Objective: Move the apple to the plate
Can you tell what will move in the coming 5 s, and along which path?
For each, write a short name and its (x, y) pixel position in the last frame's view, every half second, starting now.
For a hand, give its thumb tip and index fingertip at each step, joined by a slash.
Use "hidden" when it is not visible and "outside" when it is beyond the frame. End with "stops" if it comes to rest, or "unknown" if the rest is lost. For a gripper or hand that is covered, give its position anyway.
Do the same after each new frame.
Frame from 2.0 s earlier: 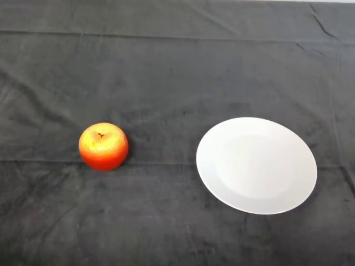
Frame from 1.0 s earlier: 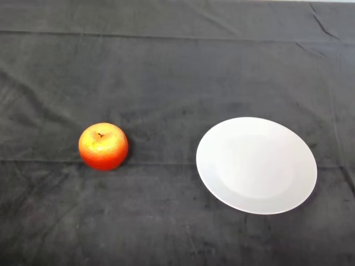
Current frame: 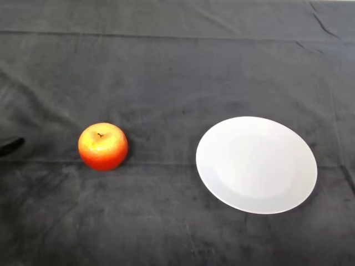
red and yellow apple: (104, 146) (104, 146) (104, 146) (104, 146) (105, 146) (118, 154) (120, 155) (124, 140) (136, 115) (172, 112) (207, 122)
black robot hand: (23, 140)/(0, 91) (70, 156)/(0, 94) (99, 171)/(37, 94) (116, 182)/(67, 94) (126, 189)/(85, 94) (138, 181)/(133, 122) (140, 181)/(136, 129) (141, 168)/(140, 115) (156, 146)/(154, 89) (185, 147)/(194, 87) (215, 158)/(233, 99)

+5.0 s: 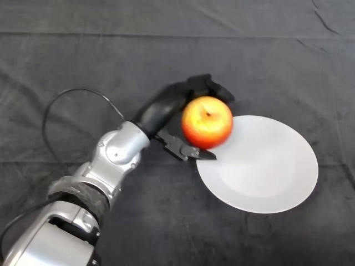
red and yellow apple: (207, 122) (225, 149) (232, 158) (231, 154) (225, 154) stops
black robot hand: (215, 158)/(233, 99) (227, 185)/(255, 130) (230, 193)/(261, 145) (231, 191)/(263, 112) (217, 185)/(247, 96) (180, 160)/(195, 54) (148, 132)/(137, 17) (108, 139)/(64, 34) (65, 140)/(0, 58) (32, 134)/(0, 72) outside

